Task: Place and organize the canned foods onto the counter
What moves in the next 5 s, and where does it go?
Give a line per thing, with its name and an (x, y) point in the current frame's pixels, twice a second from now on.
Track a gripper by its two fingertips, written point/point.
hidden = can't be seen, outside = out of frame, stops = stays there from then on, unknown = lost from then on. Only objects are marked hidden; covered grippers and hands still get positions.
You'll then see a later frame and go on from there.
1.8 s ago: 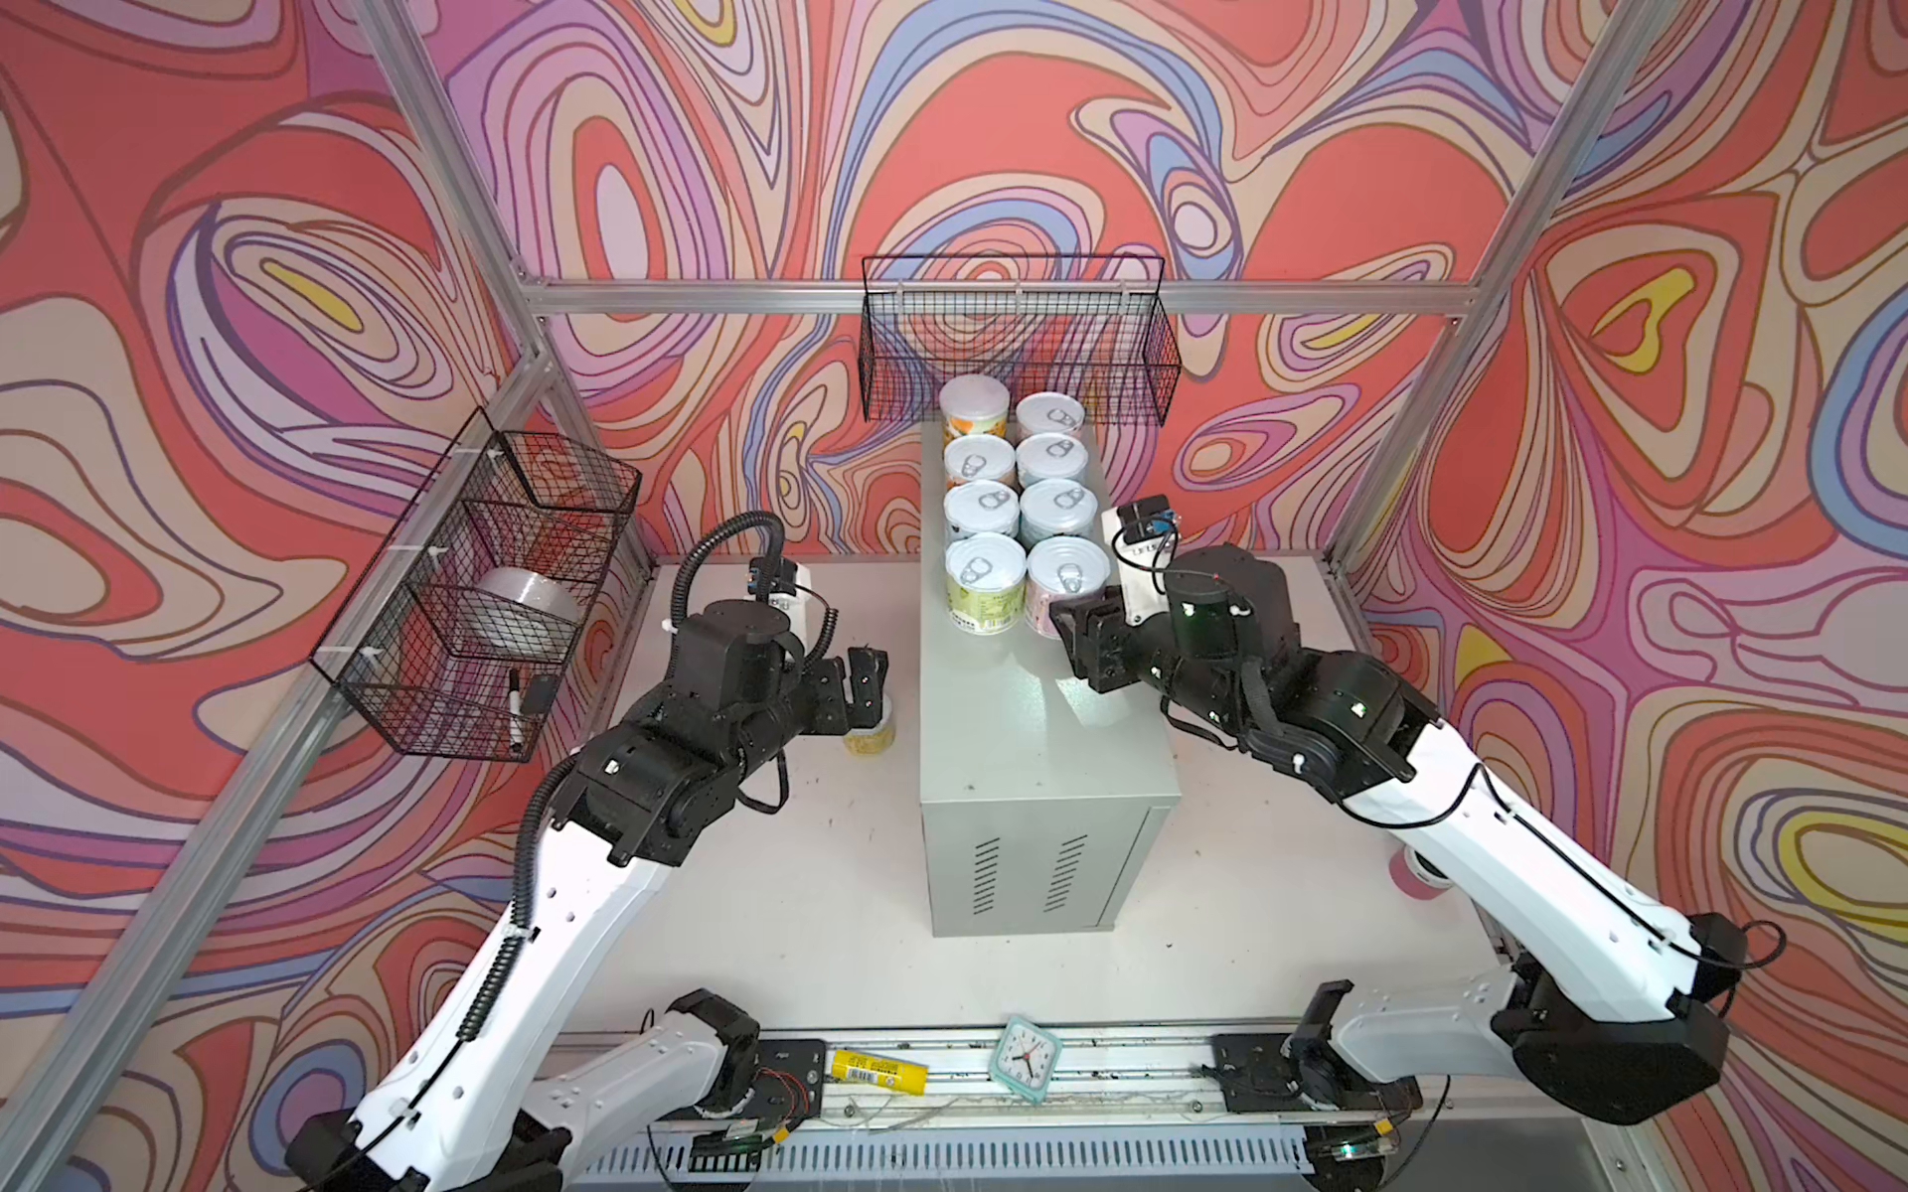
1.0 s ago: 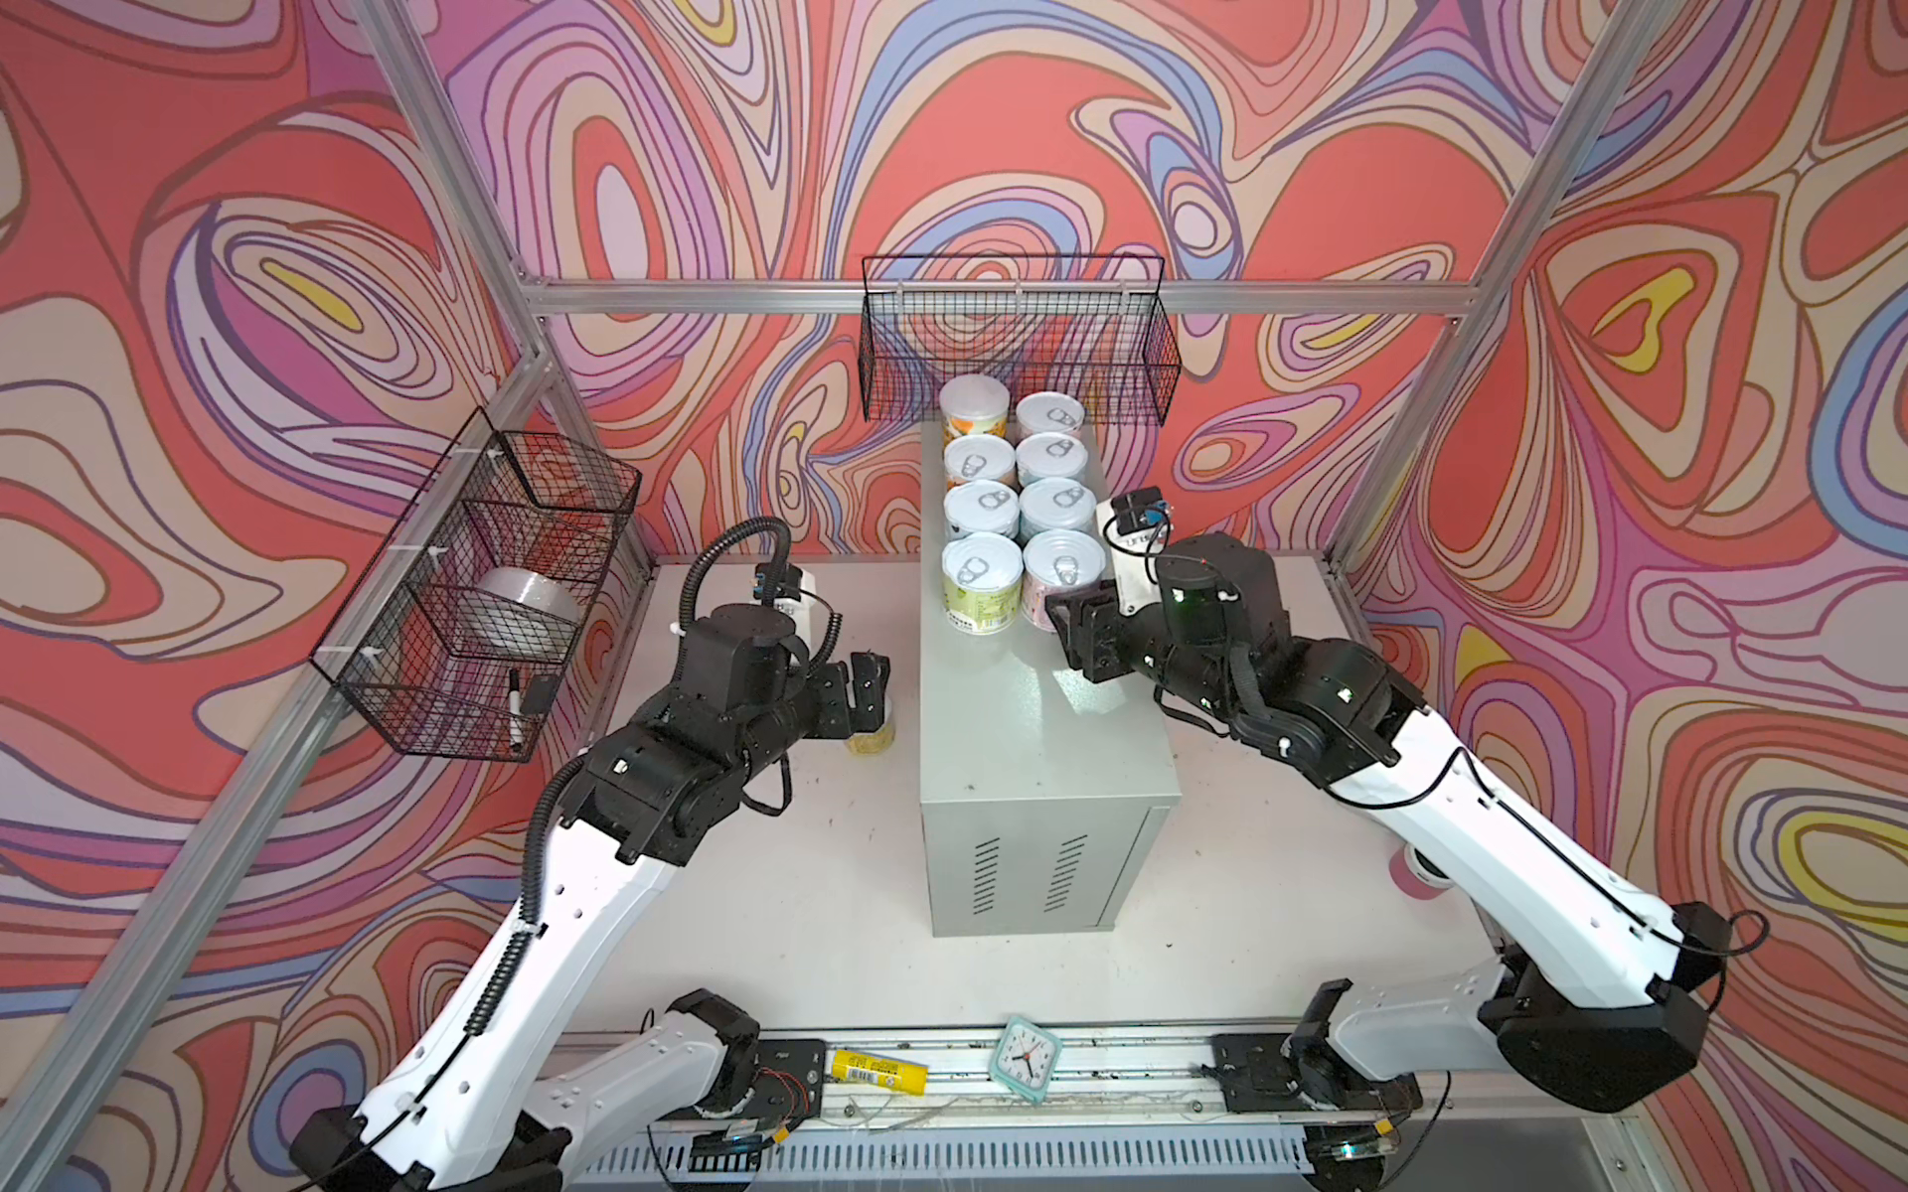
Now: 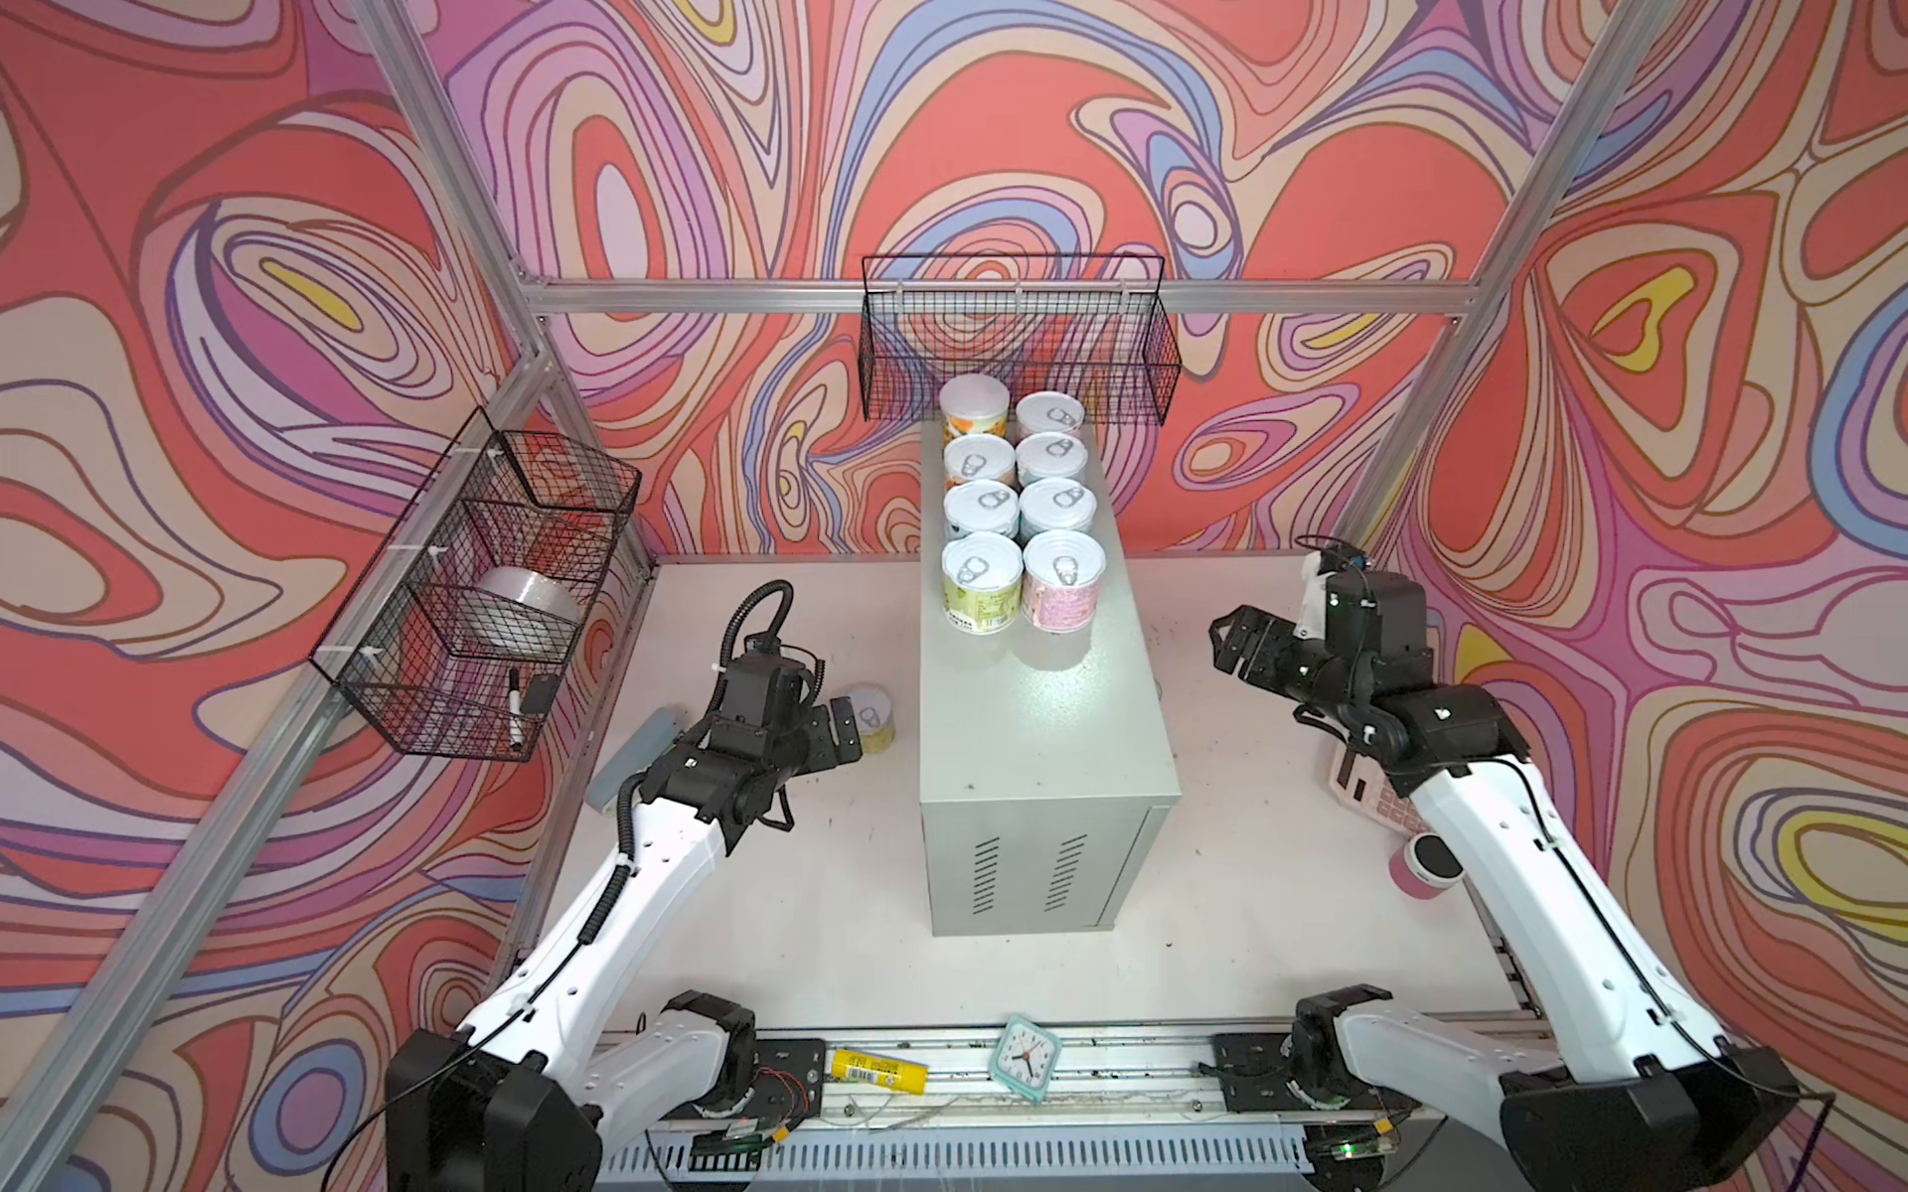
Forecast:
yellow-label can: hidden hidden hidden hidden hidden hidden (1210, 641) (1226, 642) (1202, 654) (1131, 661) (1098, 660)
robot's left gripper: (773, 735)/(850, 719) (800, 729)/(871, 714) stops
robot's right gripper: (1210, 627)/(1276, 652) (1155, 650)/(1217, 669) (1107, 690)/(1169, 698) (1099, 705)/(1160, 708) (1098, 701)/(1152, 703) (1103, 700)/(1150, 702) (1149, 665)/(1204, 670) (1206, 624)/(1275, 623) (1159, 661)/(1227, 645) (1087, 671)/(1153, 647) (1052, 674)/(1118, 647)

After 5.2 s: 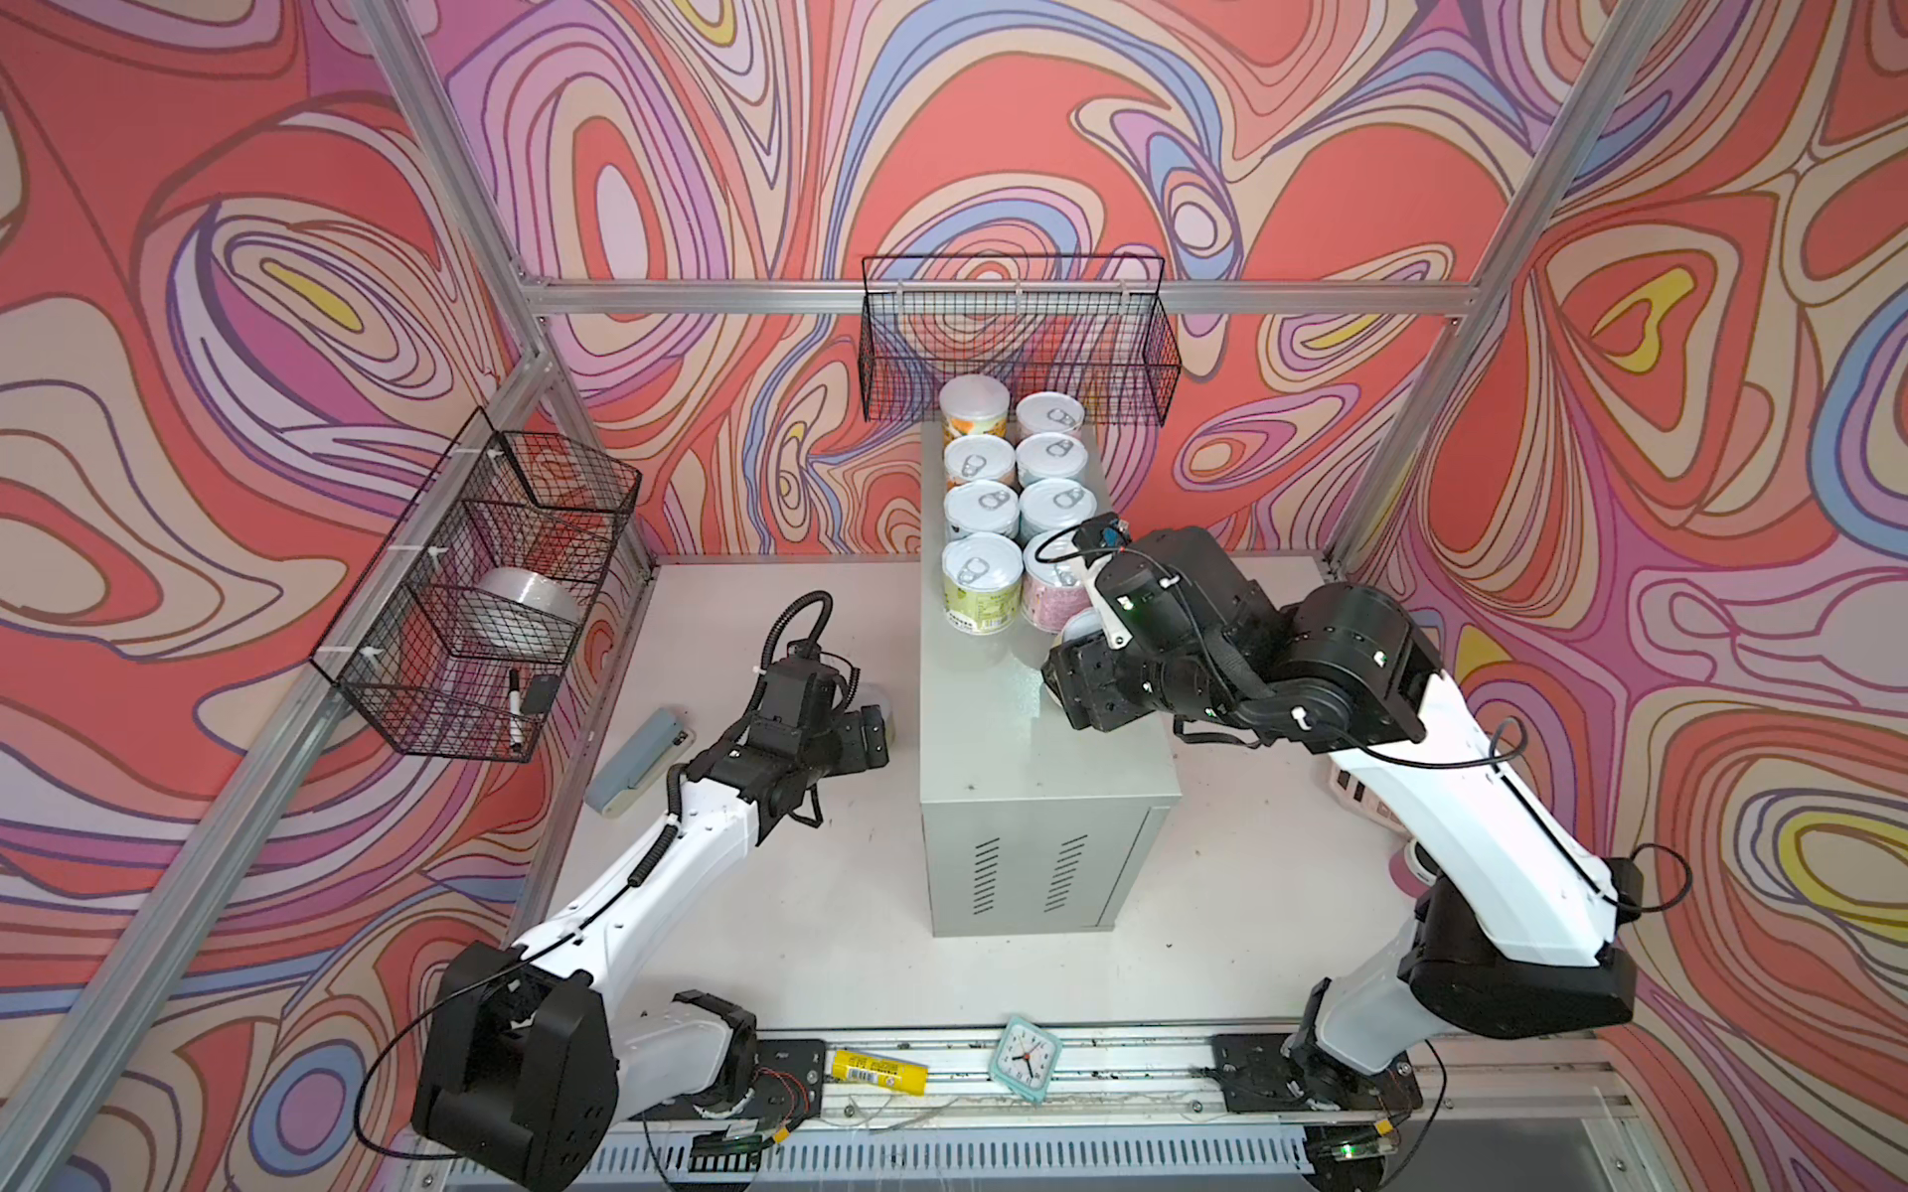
robot's right gripper: (1049, 673)/(1115, 646) (1028, 668)/(1097, 638) (1029, 659)/(1100, 630) (1034, 652)/(1114, 621) (1030, 628)/(1114, 597) (1144, 614)/(1237, 601) (1226, 632)/(1305, 656) (1191, 636)/(1264, 657) (1182, 637)/(1251, 658) stops

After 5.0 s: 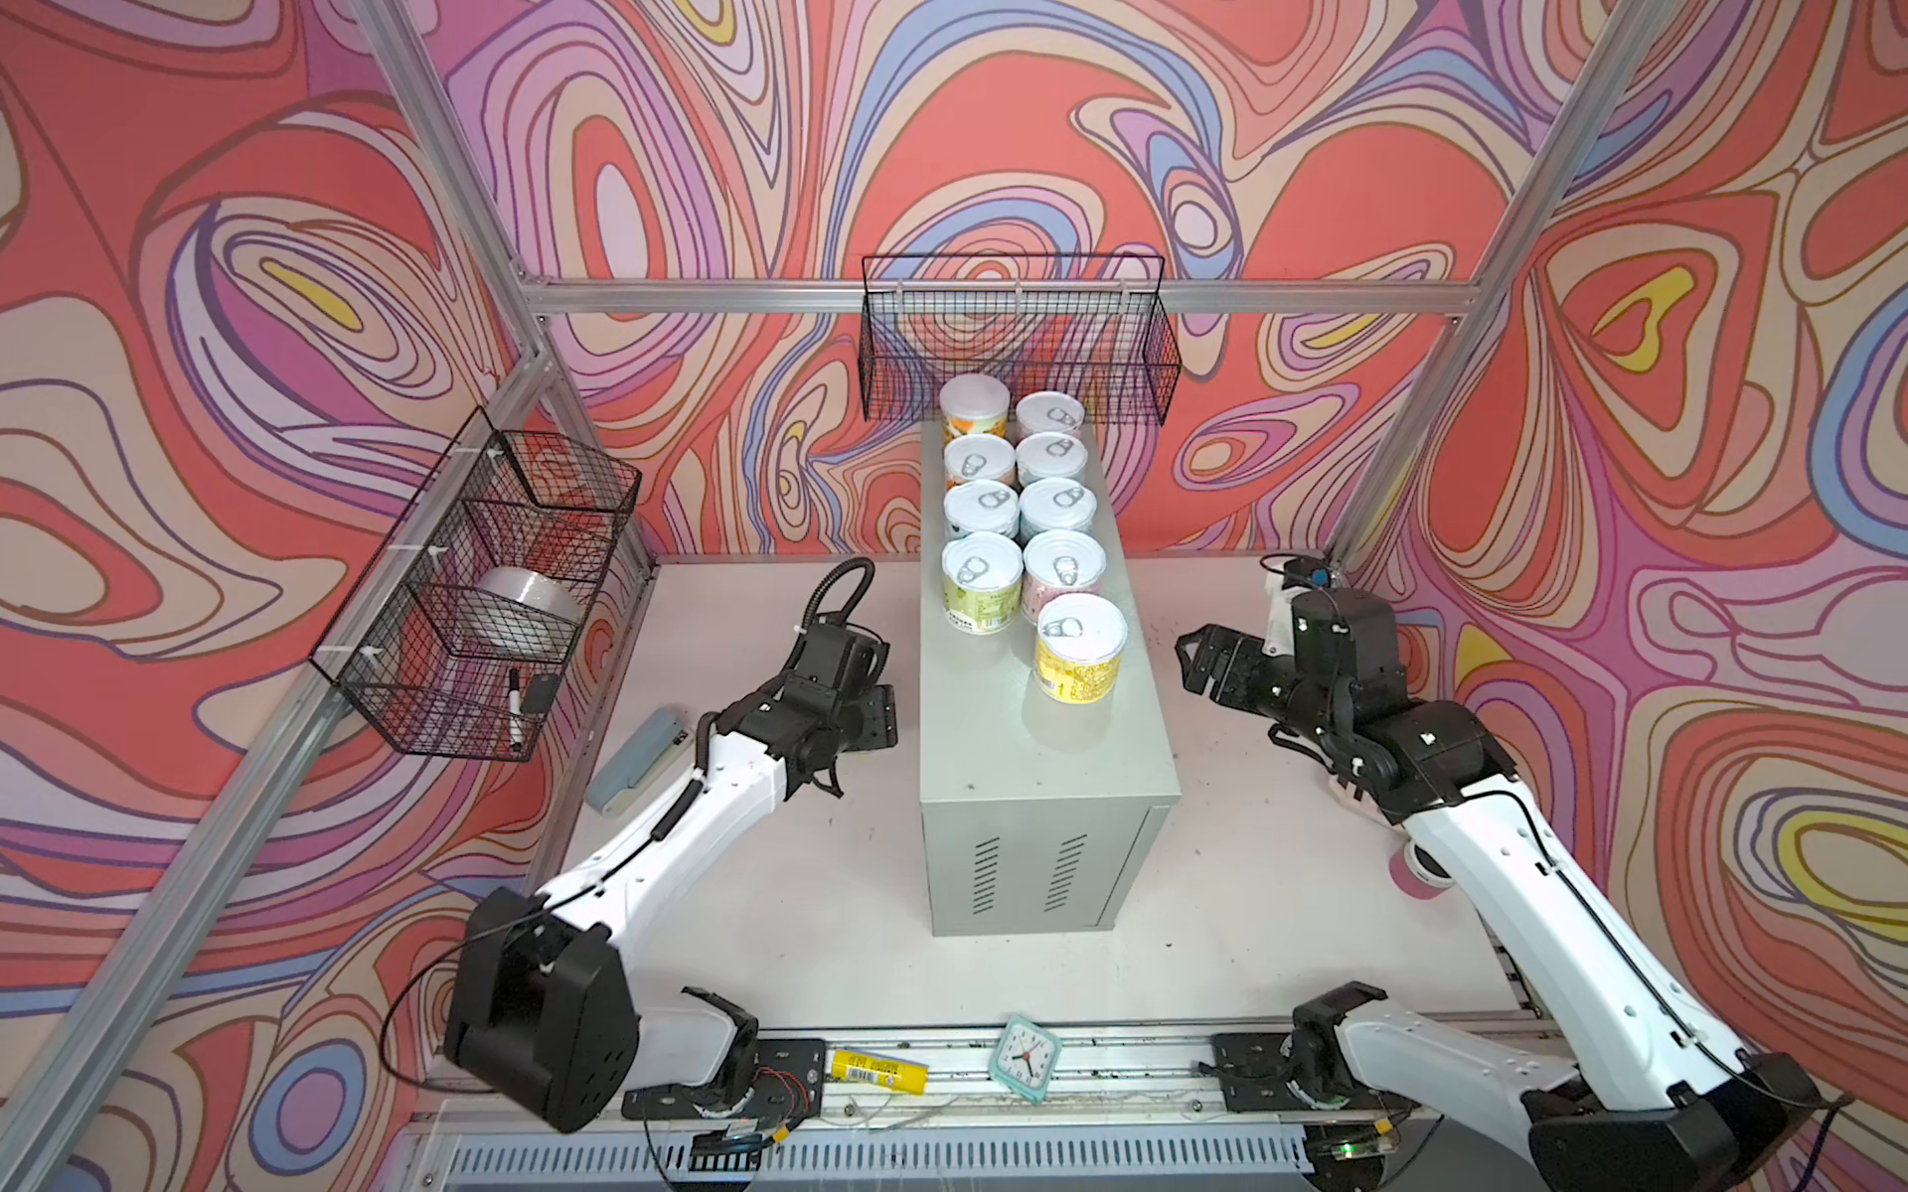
yellow-label can: hidden hidden (839, 679) (931, 667) (977, 657) (989, 652) stops
robot's left gripper: (829, 715)/(884, 710) (794, 690)/(858, 688) (801, 662)/(871, 674) (907, 637)/(974, 665) (947, 637)/(1012, 667) (947, 620)/(1031, 658) (943, 617)/(1025, 657) (923, 664)/(988, 700) (929, 657)/(983, 684) (929, 661)/(989, 691) (905, 658)/(977, 694)
robot's right gripper: (1180, 643)/(1248, 662) (1184, 644)/(1253, 661) (1204, 630)/(1276, 648) (1213, 626)/(1286, 644) (1219, 627)/(1292, 645) (1205, 634)/(1276, 649) (1198, 636)/(1263, 648) (1180, 633)/(1224, 638) (1172, 635)/(1186, 637) (1120, 647)/(1134, 647) (1147, 627)/(1167, 627)

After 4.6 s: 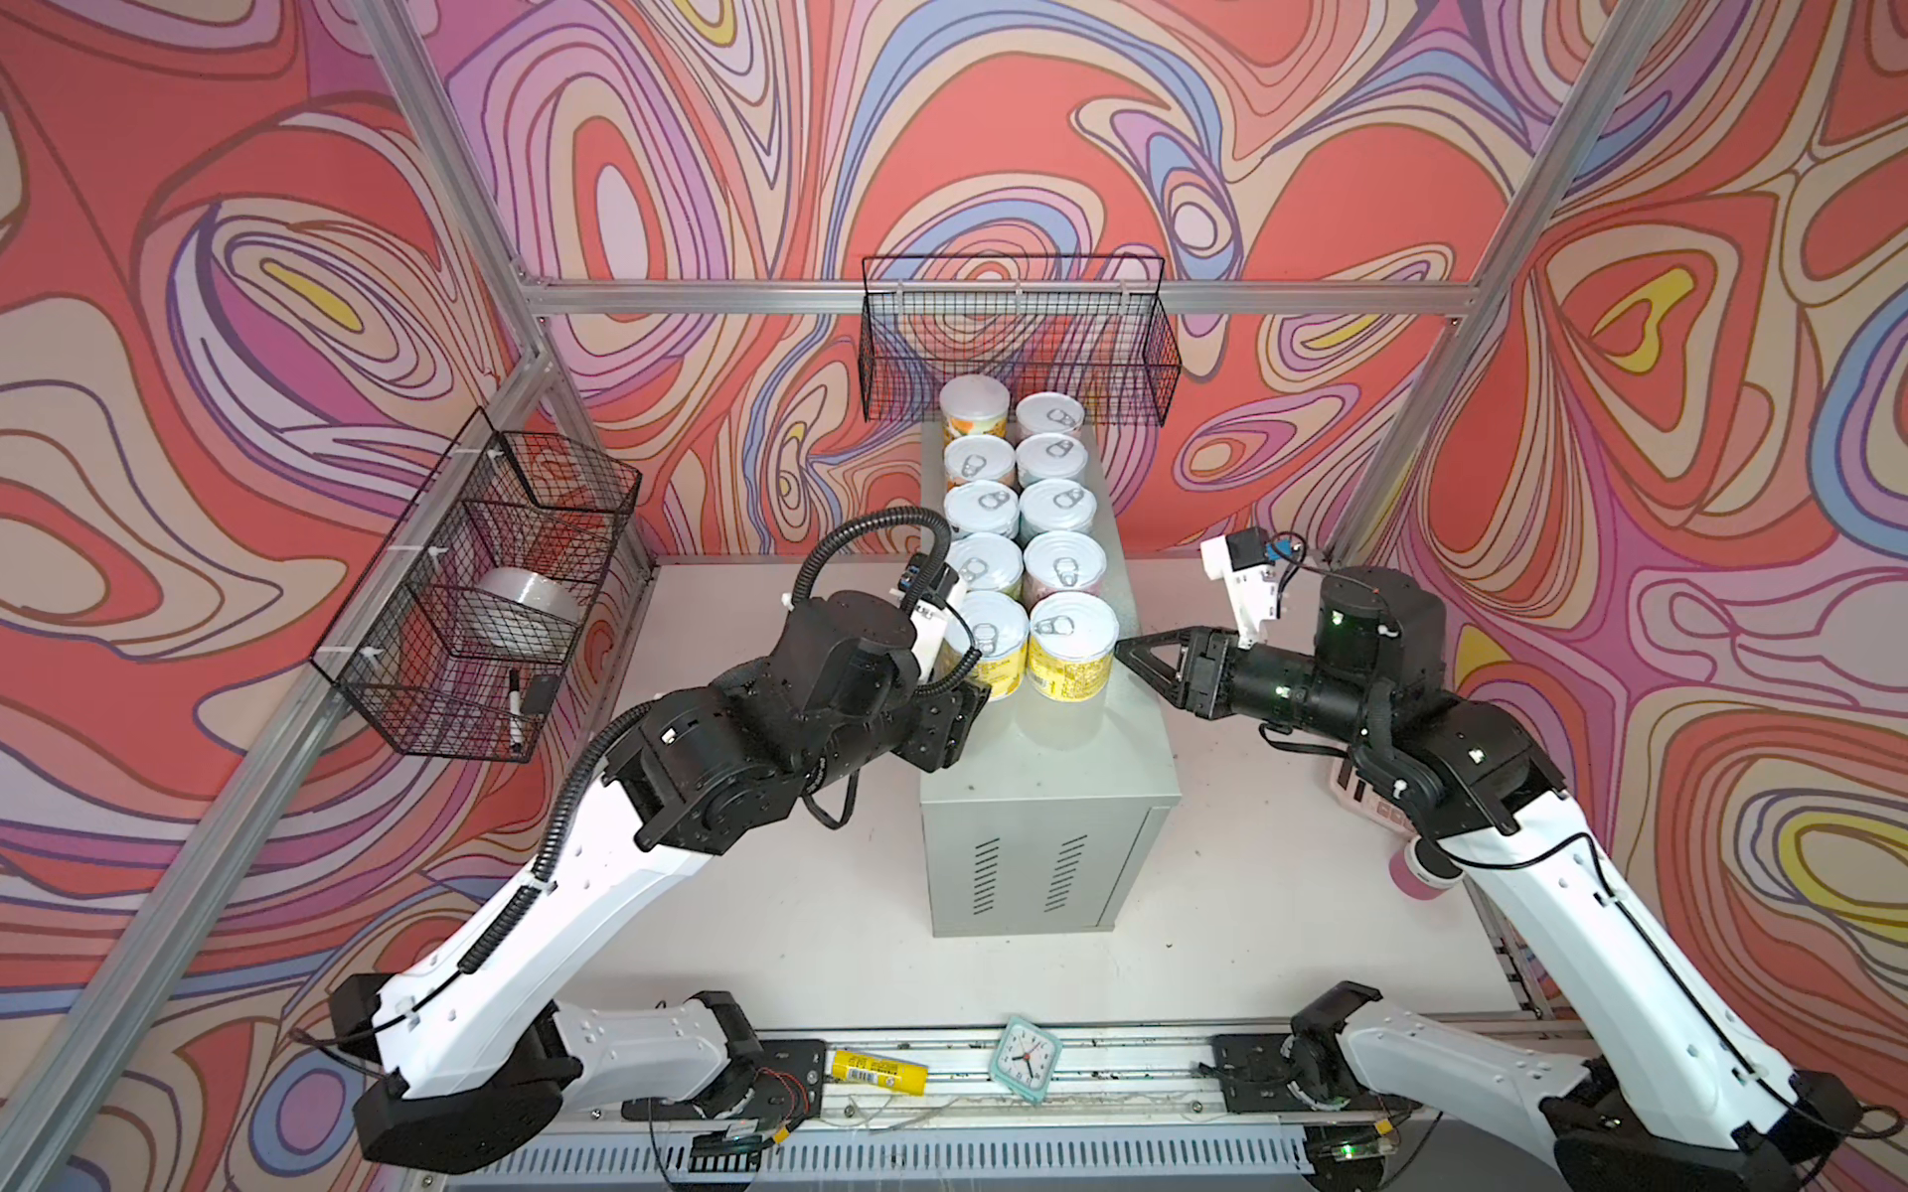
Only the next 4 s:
robot's left gripper: (929, 662)/(987, 691) (869, 653)/(954, 691) (759, 688)/(855, 698) (736, 737)/(819, 730) (699, 745)/(779, 732) (712, 749)/(785, 739) (721, 729)/(794, 722) stops
robot's right gripper: (1118, 647)/(1131, 647) (1161, 622)/(1184, 622) (1169, 646)/(1248, 651) (1175, 677)/(1251, 685) (1160, 685)/(1233, 688) (1157, 693)/(1228, 697) (1209, 697)/(1278, 706) stops

